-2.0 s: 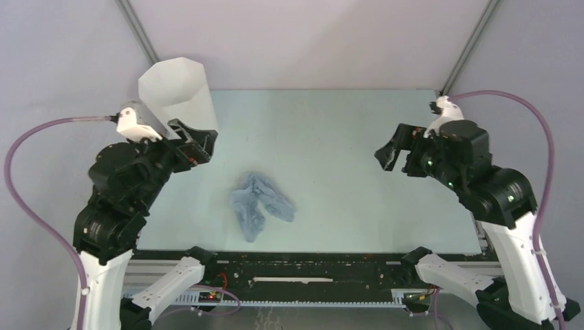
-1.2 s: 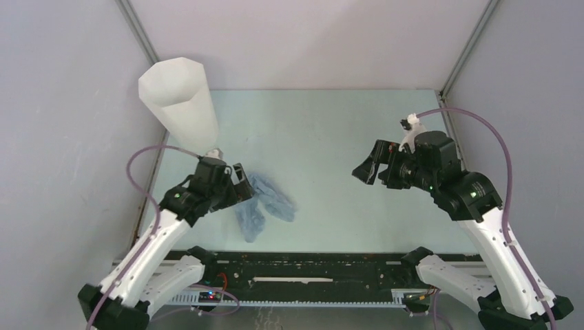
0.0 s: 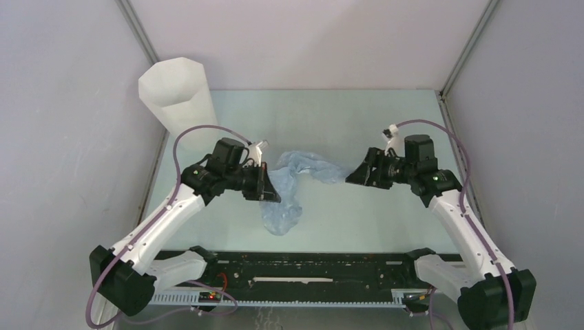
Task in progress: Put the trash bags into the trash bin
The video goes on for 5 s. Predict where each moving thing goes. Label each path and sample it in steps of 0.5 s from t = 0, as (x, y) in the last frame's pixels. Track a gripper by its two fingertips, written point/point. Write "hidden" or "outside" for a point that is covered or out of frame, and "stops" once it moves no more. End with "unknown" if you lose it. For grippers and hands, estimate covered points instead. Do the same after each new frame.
robot's left gripper: (280, 200)/(280, 200) (282, 202)/(282, 202) (283, 204)/(283, 204) (283, 200)/(283, 200) (283, 201)/(283, 201) (283, 202)/(283, 202) (283, 201)/(283, 201) (283, 203)/(283, 203) (283, 203)/(283, 203) (284, 204)/(284, 204) (269, 187)/(279, 190)
robot's right gripper: (346, 180)/(359, 182) (343, 180)/(354, 182) (335, 182)/(342, 182) (339, 183)/(345, 183) (339, 186)/(344, 187) (330, 195)/(338, 192) (333, 196)/(345, 190) (340, 194)/(350, 188) (340, 191)/(356, 183) (330, 190)/(340, 182) (339, 186)/(339, 186)

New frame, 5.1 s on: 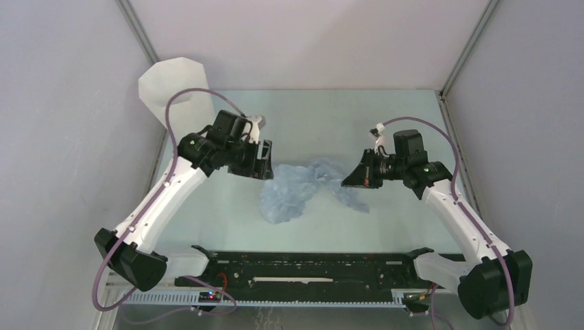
translucent blue trash bag: (305, 188) (323, 188) (325, 182) (327, 181) (326, 180) (310, 183) (288, 187) (280, 187) (280, 189) (281, 190) (301, 185)
robot's left gripper: (253, 173)/(272, 176) (288, 190)/(305, 190) (327, 184)/(351, 185) (330, 198)/(355, 206) (315, 191)/(317, 191) (282, 193)/(282, 193) (281, 184)/(281, 184) (279, 185)/(279, 185) (279, 185)/(279, 185) (280, 186)/(280, 186) (265, 175)/(289, 174)
robot's right gripper: (342, 184)/(342, 184) (345, 168)/(345, 168) (347, 169)/(347, 169) (346, 169)/(346, 169) (349, 173)/(349, 173) (351, 189)/(361, 192) (320, 211)/(338, 200) (320, 202)/(338, 190) (330, 195)/(349, 186) (321, 192)/(334, 185) (337, 184)/(337, 184)

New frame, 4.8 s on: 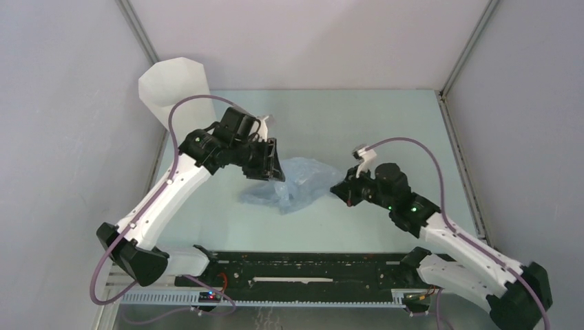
translucent blue trash bag: (294, 184) (312, 186) (329, 187) (331, 185) (328, 180) (329, 176) (331, 178) (333, 176) (324, 165) (318, 68) (303, 153)
robot's left gripper: (273, 179)/(284, 178) (274, 182)/(297, 182) (287, 190)/(311, 194) (310, 202)/(335, 215) (325, 206)/(352, 222) (321, 201)/(336, 207) (283, 198)/(288, 199) (296, 203)/(298, 204) (279, 181)/(279, 181) (282, 61)/(282, 61) (268, 212)/(268, 212)
robot's right gripper: (331, 189)/(331, 189) (342, 189)/(342, 189) (347, 178)/(347, 178) (349, 167)/(349, 167) (344, 158)/(344, 158) (345, 156)/(345, 156) (375, 159)/(375, 159) (368, 157)/(368, 157) (363, 178)/(363, 178) (354, 73)/(354, 73) (353, 208)/(353, 208)

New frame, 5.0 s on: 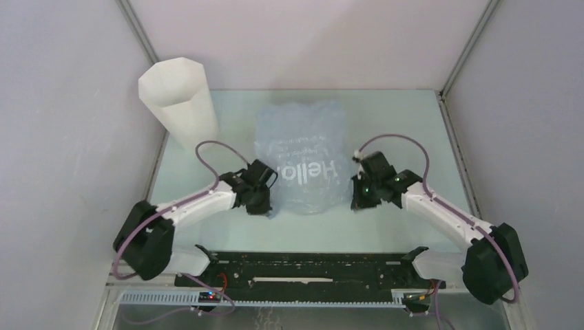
translucent blue trash bag: (303, 157) (311, 88) (312, 119) (306, 112) (306, 129) (315, 125) (308, 99) (314, 102) (312, 133) (320, 163) (335, 178)
robot's left gripper: (268, 210)/(268, 210) (284, 40)/(284, 40) (259, 216)/(259, 216) (249, 44)/(249, 44) (254, 213)/(254, 213) (261, 68)/(261, 68) (256, 207)/(256, 207) (255, 61)/(255, 61) (259, 188)/(259, 188) (265, 145)/(269, 145) (218, 117)/(245, 112)
robot's right gripper: (352, 205)/(352, 205) (377, 58)/(377, 58) (358, 208)/(358, 208) (391, 57)/(391, 57) (352, 204)/(352, 204) (371, 83)/(371, 83) (352, 191)/(352, 191) (382, 73)/(382, 73) (359, 178)/(359, 178) (366, 157)/(366, 157) (387, 155)/(387, 155)

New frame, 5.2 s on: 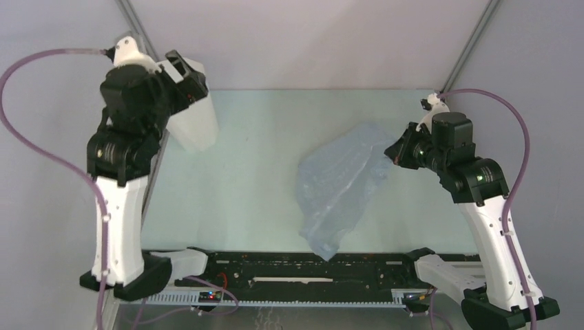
translucent blue trash bag: (342, 184) (351, 183) (352, 186) (351, 188) (351, 193) (352, 198) (353, 199) (359, 191) (366, 178) (373, 176) (378, 194)
white faceted trash bin: (182, 102) (182, 102) (182, 102) (194, 116) (233, 126) (259, 137) stops
robot's left gripper: (175, 90)/(205, 75) (191, 90)/(215, 82) (198, 89)/(209, 87) (217, 90)/(217, 90) (277, 117)/(277, 117) (285, 131)/(305, 136) (272, 162)/(300, 168) (336, 216)/(364, 233) (304, 191)/(321, 199) (297, 194)/(323, 204) (302, 191)/(323, 196)
robot's right gripper: (387, 151)/(387, 151) (389, 145)/(389, 145) (388, 149)/(388, 149) (388, 151)/(388, 151) (392, 160)/(392, 160) (394, 164)/(394, 164) (393, 161)/(393, 161) (395, 143)/(395, 143) (407, 135)/(407, 135) (401, 156)/(401, 156) (398, 157)/(398, 157)

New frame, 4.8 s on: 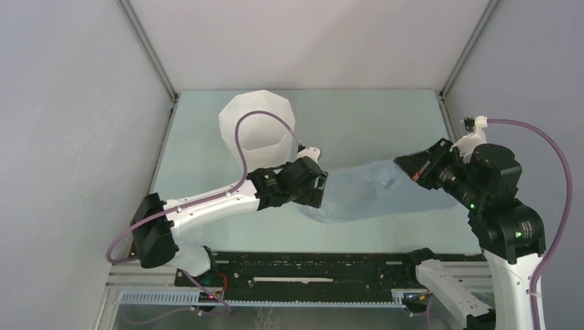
translucent blue trash bag: (376, 191) (383, 200) (342, 174) (255, 124) (156, 105) (264, 116) (268, 114) (262, 109) (262, 124) (261, 134) (267, 139)
robot's left gripper: (300, 192)/(321, 198) (304, 200)/(311, 201) (309, 142)/(309, 142) (223, 65)/(223, 65) (91, 39)/(91, 39) (261, 25)/(261, 25) (255, 36)/(259, 36) (216, 55)/(247, 57) (163, 96)/(183, 104) (140, 90)/(159, 78) (227, 129)/(245, 115)
robot's right gripper: (396, 158)/(396, 158) (399, 154)/(399, 154) (398, 148)/(398, 148) (364, 79)/(364, 79) (273, 74)/(273, 74) (326, 95)/(326, 95) (323, 114)/(323, 114) (331, 103)/(331, 103) (335, 100)/(335, 100) stops

